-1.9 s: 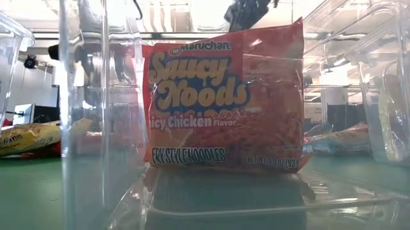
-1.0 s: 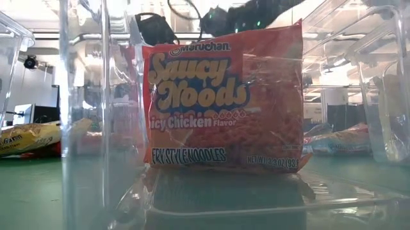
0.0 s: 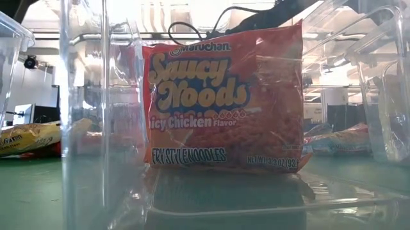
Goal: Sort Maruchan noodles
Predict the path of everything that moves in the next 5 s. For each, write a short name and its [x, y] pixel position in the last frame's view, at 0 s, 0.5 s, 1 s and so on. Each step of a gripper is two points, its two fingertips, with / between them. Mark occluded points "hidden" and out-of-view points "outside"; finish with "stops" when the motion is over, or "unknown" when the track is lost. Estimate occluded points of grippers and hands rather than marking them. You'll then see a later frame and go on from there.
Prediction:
left gripper: [154, 128]/[183, 128] [144, 126]/[172, 126] [133, 125]/[162, 125] [131, 122]/[160, 122] [159, 111]/[188, 109] [175, 110]/[202, 107] [185, 111]/[211, 108] [196, 97]/[222, 94] [194, 101]/[220, 98] [190, 111]/[216, 108] [189, 107]/[215, 104]
right gripper: [186, 112]/[211, 115] [193, 90]/[217, 93] [200, 68]/[223, 71] [219, 46]/[237, 49] [224, 44]/[242, 47] [223, 61]/[243, 64] [222, 81]/[243, 85] [238, 92]/[263, 95] [241, 114]/[267, 117] [238, 130]/[264, 132] [237, 134]/[263, 135]

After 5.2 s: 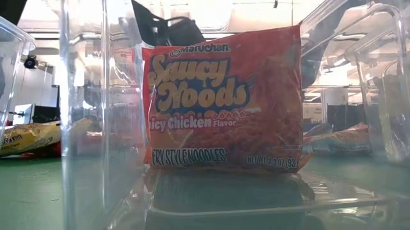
blue and yellow Maruchan noodle packet: hidden hidden hidden hidden hidden hidden hidden hidden [208, 49] [215, 37] [217, 26]
left gripper: [189, 102]/[215, 99] [178, 105]/[203, 102] [169, 116]/[194, 113] [167, 131]/[188, 131] [171, 131]/[186, 131] [176, 121]/[186, 121] [183, 96]/[191, 94] [192, 69]/[197, 65] [204, 50]/[207, 44] [213, 37]/[216, 31] [214, 27]/[216, 23]
right gripper: [237, 134]/[263, 135] [235, 134]/[261, 135] [234, 134]/[259, 135] [234, 134]/[259, 135] [234, 134]/[259, 135] [242, 124]/[267, 127] [250, 101]/[272, 107] [254, 75]/[272, 86] [245, 51]/[258, 68] [238, 36]/[251, 54] [235, 19]/[250, 40]

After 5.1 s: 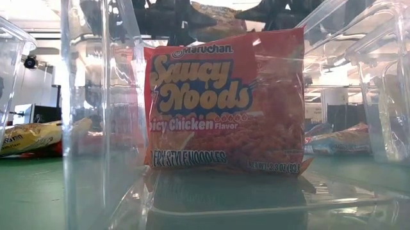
blue and yellow Maruchan noodle packet: [218, 24] [225, 15] [226, 14] [229, 26] [231, 40] hidden [240, 47] [238, 40] [238, 41] [228, 49] [195, 26]
left gripper: [215, 26]/[217, 21] [223, 19]/[225, 15] [224, 18]/[226, 14] [221, 23]/[224, 18] [216, 32]/[219, 25] [213, 39]/[218, 26] [226, 37]/[234, 25] [228, 49]/[240, 33] [230, 49]/[240, 36] [222, 47]/[229, 39] [188, 20]/[195, 16]
right gripper: [234, 16]/[250, 37] [231, 8]/[247, 32] [231, 12]/[241, 24] [232, 22]/[239, 28] [237, 35]/[244, 40] [248, 42]/[257, 47] [251, 27]/[262, 36] [251, 20]/[259, 31] [253, 19]/[260, 31] [266, 13]/[274, 30] [273, 8]/[277, 26]

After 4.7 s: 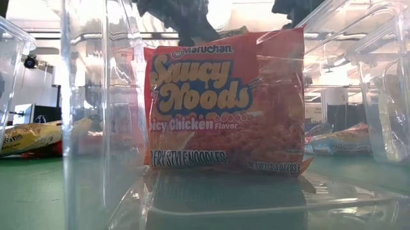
blue and yellow Maruchan noodle packet: [221, 52] [178, 8] [79, 3] [12, 0] [0, 0] [0, 16] [0, 56] [1, 91] [3, 113] stops
clear plastic bin: [0, 89] [0, 89] [0, 89] [0, 89] [0, 89] [2, 89] [7, 89] [15, 89] [19, 89] stops
left gripper: [217, 46]/[222, 40] [170, 3]/[176, 0] outside outside outside outside [0, 51]/[3, 48] [0, 59]/[3, 53] [0, 54]/[4, 45] [0, 32]/[6, 27] [24, 30]/[40, 27]
right gripper: [272, 11]/[282, 29] [274, 6]/[274, 24] [270, 15]/[280, 27] [268, 20]/[283, 28] stops

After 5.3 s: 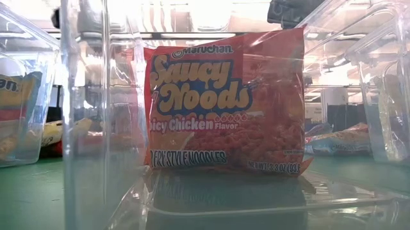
yellow ramen packet: [38, 137] [38, 137] [38, 137] [45, 138] [86, 140] [128, 141] hidden hidden hidden hidden hidden
left gripper: [61, 42]/[90, 38] [46, 67]/[75, 64] [31, 93]/[60, 90] [33, 118]/[59, 116] [77, 134]/[99, 132] [120, 139]/[143, 136] [129, 140]/[154, 137] [138, 139]/[162, 135] [147, 137]/[170, 134] stops
right gripper: [268, 20]/[283, 28] [268, 20]/[283, 28] [268, 20]/[283, 28] [268, 20]/[283, 28] [268, 20]/[283, 28] [268, 20]/[283, 28] [268, 20]/[283, 28] [268, 20]/[283, 28] [268, 20]/[283, 28] [262, 30]/[281, 34] [250, 34]/[273, 38]

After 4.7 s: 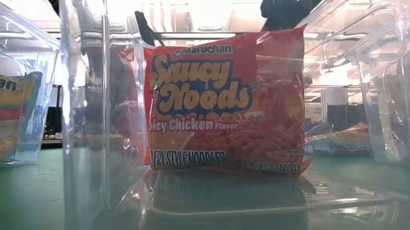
left gripper: [147, 137]/[170, 134] [151, 134]/[173, 131] [154, 131]/[179, 128] [154, 132]/[179, 128] [154, 134]/[180, 130] [158, 131]/[184, 127] [164, 128]/[189, 125] [170, 126]/[195, 123] [174, 127]/[199, 124] [179, 131]/[200, 128] [181, 121]/[199, 118]
right gripper: [259, 33]/[281, 37] [243, 34]/[268, 38] [243, 57]/[269, 61] [232, 96]/[258, 100] [222, 114]/[248, 118] [215, 125]/[240, 128] [215, 129]/[239, 131] [215, 132]/[238, 134] [215, 134]/[237, 135] [215, 134]/[237, 135] [217, 129]/[239, 130]

